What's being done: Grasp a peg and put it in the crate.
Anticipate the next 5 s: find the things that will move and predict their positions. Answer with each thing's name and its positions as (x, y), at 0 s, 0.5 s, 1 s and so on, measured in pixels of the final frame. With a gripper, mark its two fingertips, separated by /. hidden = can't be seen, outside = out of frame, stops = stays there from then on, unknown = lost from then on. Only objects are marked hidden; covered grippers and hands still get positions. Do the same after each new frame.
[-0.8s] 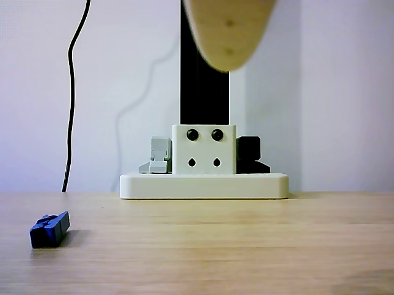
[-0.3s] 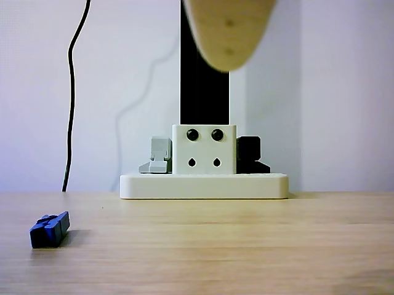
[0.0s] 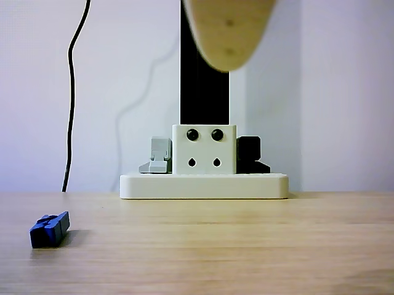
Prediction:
blue clothes peg: (50, 229) (50, 229) (50, 229) (117, 228) (181, 226) (209, 226) (212, 226) (212, 226) (218, 194) (226, 143) (227, 15)
white robot gripper: (224, 68)/(228, 71) (222, 115)/(227, 119) outside outside (229, 150)/(249, 154) (191, 178)/(246, 181) (166, 194)/(244, 199) (167, 209)/(244, 215) (182, 193)/(243, 199) (208, 149)/(242, 154) (212, 21)/(241, 25)

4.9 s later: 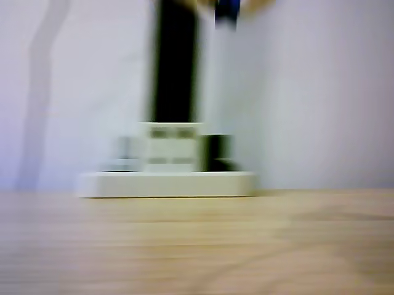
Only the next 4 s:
blue clothes peg: (227, 9) (226, 38) (225, 68) (225, 93) (226, 114) (230, 133) (233, 152) hidden hidden
white robot gripper: (212, 16)/(241, 20) (213, 42)/(241, 48) (213, 67)/(240, 77) (213, 90)/(240, 101) (207, 104)/(240, 117) (201, 109)/(240, 121) (226, 94)/(241, 102) (227, 4)/(244, 15) outside

